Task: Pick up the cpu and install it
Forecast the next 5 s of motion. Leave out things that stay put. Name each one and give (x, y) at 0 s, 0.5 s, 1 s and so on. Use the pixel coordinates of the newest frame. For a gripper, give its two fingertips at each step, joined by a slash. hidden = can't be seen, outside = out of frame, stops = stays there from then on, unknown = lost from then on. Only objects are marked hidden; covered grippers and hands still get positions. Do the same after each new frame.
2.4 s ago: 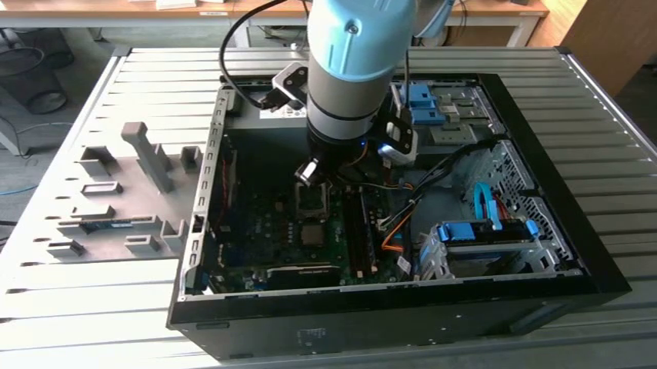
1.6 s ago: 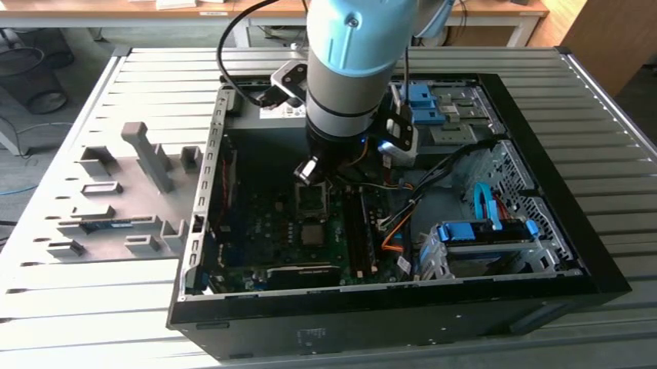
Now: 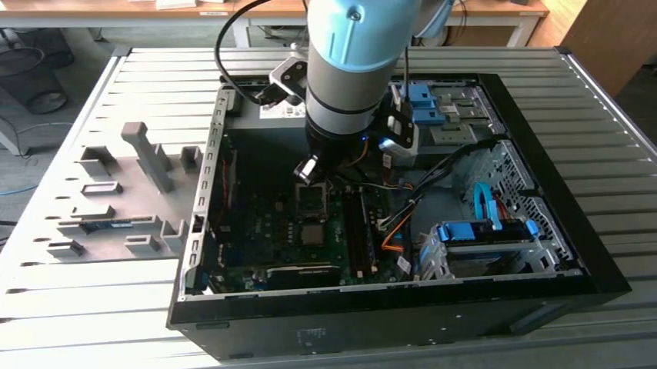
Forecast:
metal CPU socket load plate: (311, 200) (311, 200) (311, 201) (311, 202) (311, 203) (311, 205) (312, 208) (312, 223) (312, 235) stops
gripper: (328, 172)/(328, 172) (328, 171)/(327, 171) (328, 173)/(327, 173) (328, 175)/(327, 176) (327, 179)/(327, 179) (327, 182)/(327, 182) (327, 188)/(327, 188) (328, 198)/(328, 198) (328, 208)/(328, 208) stops

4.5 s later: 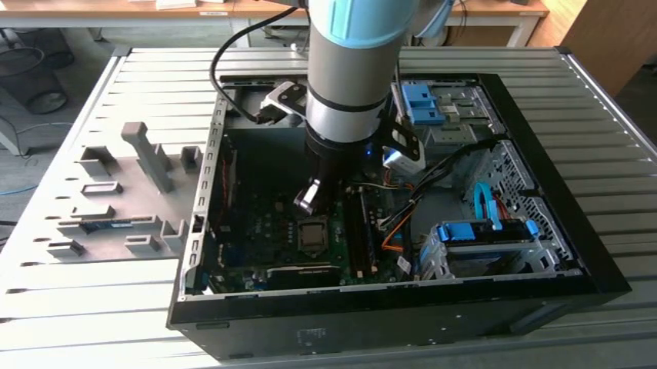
gripper: (329, 212)/(329, 212) (329, 210)/(329, 210) (329, 201)/(329, 201) (329, 198)/(329, 198) (330, 200)/(329, 200) (330, 202)/(330, 202) (332, 202)/(332, 202) (337, 202)/(337, 202) (339, 197)/(339, 197) stops

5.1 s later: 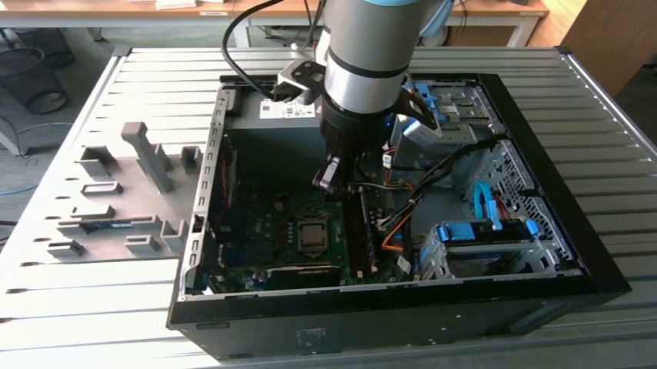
gripper: (339, 195)/(339, 195) (339, 195)/(339, 195) (339, 195)/(339, 195) (339, 196)/(339, 196) (337, 193)/(337, 193) (336, 196)/(336, 196) (334, 199)/(334, 200) (335, 204)/(335, 204) (335, 207)/(335, 207) (335, 210)/(335, 210) (335, 213)/(335, 213)

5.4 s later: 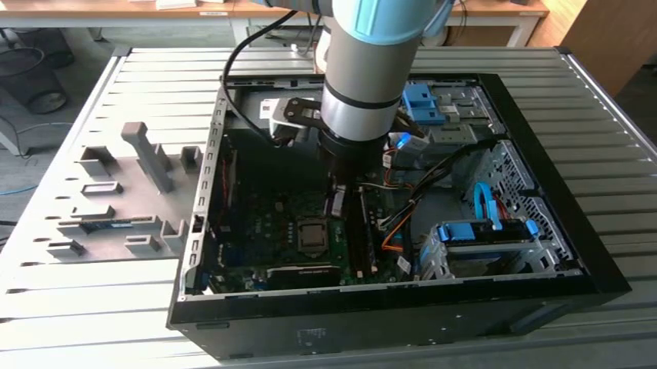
thin metal socket locking lever: (330, 207) (330, 210) (330, 213) (331, 217) (331, 220) (331, 223) (331, 225) (331, 228) (331, 230) stops
gripper: (335, 215)/(335, 216) (336, 222)/(336, 222) (336, 226)/(336, 226) (336, 231)/(336, 231) (337, 234)/(337, 234) (337, 238)/(337, 238) (337, 240)/(337, 240) (337, 240)/(337, 240) (337, 244)/(337, 244) stops

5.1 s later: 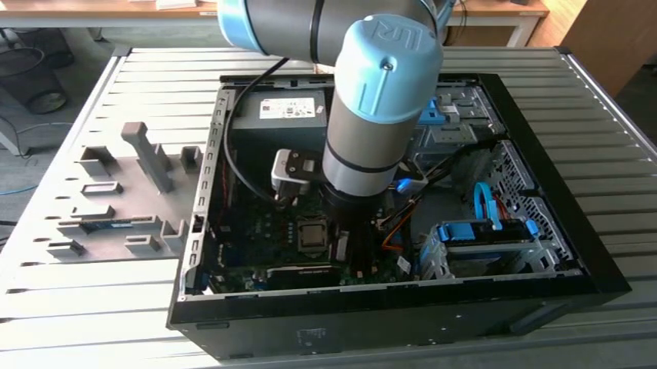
gripper: (337, 248)/(337, 248) (337, 248)/(337, 248) (338, 248)/(337, 249) (338, 249)/(338, 249) (340, 250)/(340, 250) (343, 250)/(343, 250) (343, 250)/(343, 250) (344, 248)/(344, 248) (344, 244)/(344, 244) (345, 237)/(345, 237) (344, 235)/(344, 235)

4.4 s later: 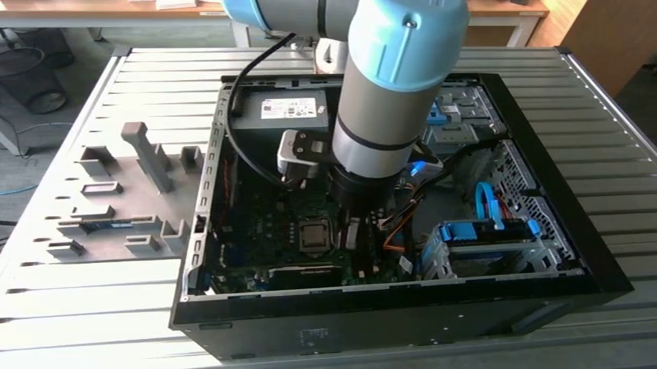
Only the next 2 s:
gripper: (345, 239)/(345, 239) (345, 235)/(345, 235) (338, 235)/(338, 235) (334, 234)/(334, 234) (332, 227)/(332, 227)

